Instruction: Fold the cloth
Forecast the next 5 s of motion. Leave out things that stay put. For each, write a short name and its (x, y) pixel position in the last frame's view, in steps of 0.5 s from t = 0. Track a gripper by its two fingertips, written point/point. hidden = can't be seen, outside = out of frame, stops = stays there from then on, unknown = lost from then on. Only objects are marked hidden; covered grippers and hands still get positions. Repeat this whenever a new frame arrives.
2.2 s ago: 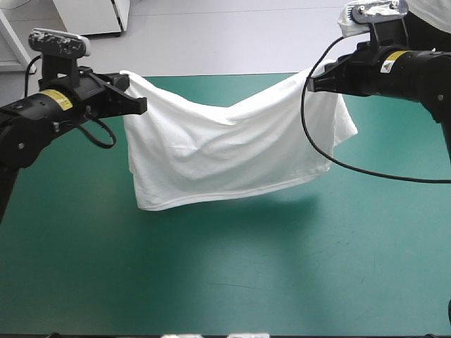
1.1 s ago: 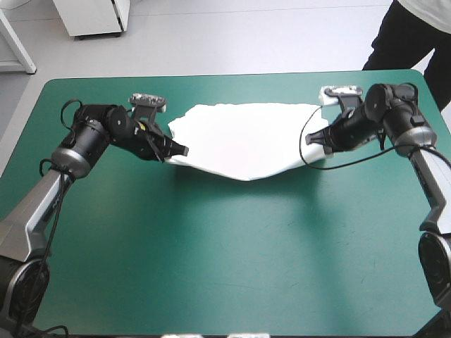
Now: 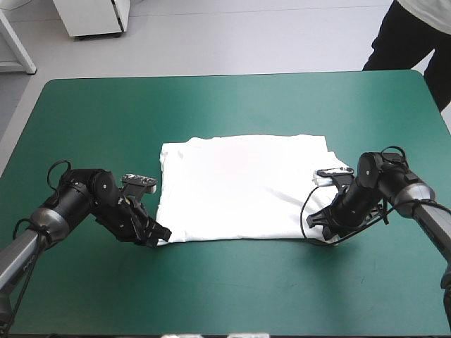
left gripper: (155, 240)/(153, 244) (155, 174)/(155, 188) (158, 137)/(156, 144) (159, 136)/(158, 143) (160, 136)/(159, 143) (161, 136)/(160, 143) (161, 136)/(160, 143) (156, 136)/(155, 143) (144, 200)/(139, 216) (164, 213)/(154, 236) (171, 219)/(165, 239)
right gripper: (326, 234)/(328, 238) (351, 155)/(357, 176) (343, 152)/(350, 168) (340, 157)/(345, 169) (336, 163)/(340, 170) (323, 162)/(325, 166) (290, 177)/(292, 181) (294, 156)/(298, 167) (351, 168)/(357, 188) (377, 188)/(380, 211) (372, 204)/(376, 225)

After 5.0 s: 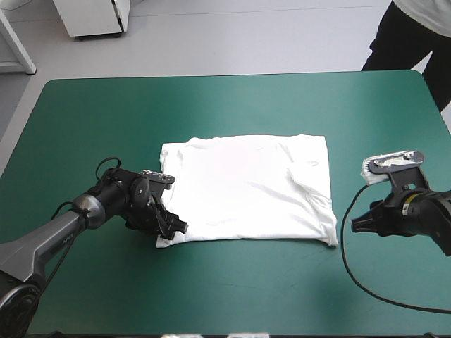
white cloth: (245, 189) (245, 189) (245, 189) (245, 189) (247, 192) (249, 196) (247, 175) (245, 171) stops
left gripper: (171, 220)/(166, 239) (173, 225)/(169, 236) (173, 229)/(171, 234) (173, 229)/(170, 234) (169, 234)/(166, 239) (158, 225)/(156, 230) (162, 175)/(161, 179) (171, 156)/(170, 160) (184, 161)/(183, 165) (204, 165)/(203, 169) (224, 168)/(223, 173)
right gripper: (371, 205)/(376, 226) (341, 208)/(349, 231) (319, 213)/(326, 235) (319, 230)/(322, 235) (327, 232)/(330, 237) (334, 220)/(336, 225) (326, 170)/(327, 174) (308, 155)/(309, 160) (319, 152)/(320, 159) (354, 138)/(353, 153) (389, 124)/(387, 148)

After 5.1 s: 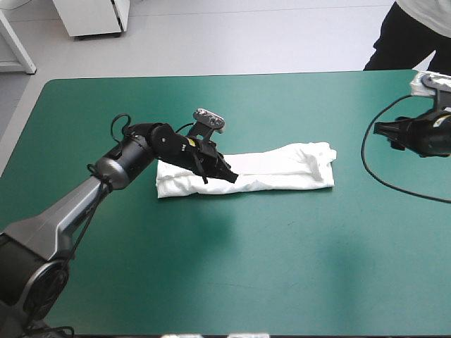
white cloth: (245, 172) (245, 172) (245, 172) (245, 172) (244, 172) (244, 172) (245, 165) (242, 165) (225, 168) (209, 171) (201, 172)
left gripper: (228, 169)/(226, 173) (238, 170)/(236, 174) (244, 170)/(242, 174) (244, 170)/(242, 174) (244, 170)/(242, 174) (244, 170)/(242, 174) (243, 170)/(241, 174) (233, 165)/(230, 169) (192, 137)/(190, 142) (152, 109)/(150, 115) (128, 97)/(126, 105)
right gripper: (396, 121)/(393, 146) (357, 133)/(356, 154) (329, 142)/(326, 161) (322, 147)/(317, 166) (319, 151)/(317, 165) (318, 158)/(316, 165) (315, 138)/(314, 144) (308, 137)/(306, 143) (250, 146)/(249, 152) (192, 154)/(191, 160) (190, 131)/(191, 144)

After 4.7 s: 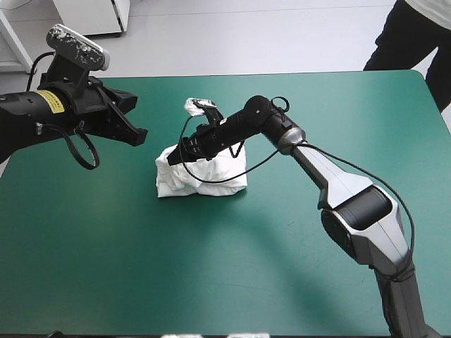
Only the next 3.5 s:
white cloth: (202, 172) (201, 173) (201, 173) (201, 173) (203, 173) (238, 167) (276, 163) (336, 168)
left gripper: (137, 98)/(135, 105) (120, 97)/(118, 105) (111, 98)/(109, 106) (114, 104)/(112, 112) (121, 111)/(118, 120) (123, 113)/(120, 121) (125, 114)/(123, 123) (126, 114)/(124, 123)
right gripper: (169, 158)/(169, 163) (214, 108)/(214, 125) (249, 136)/(251, 154) (236, 154)/(238, 174) (235, 164)/(236, 173) (271, 158)/(272, 165) (311, 153)/(313, 159) (373, 164)/(375, 170)

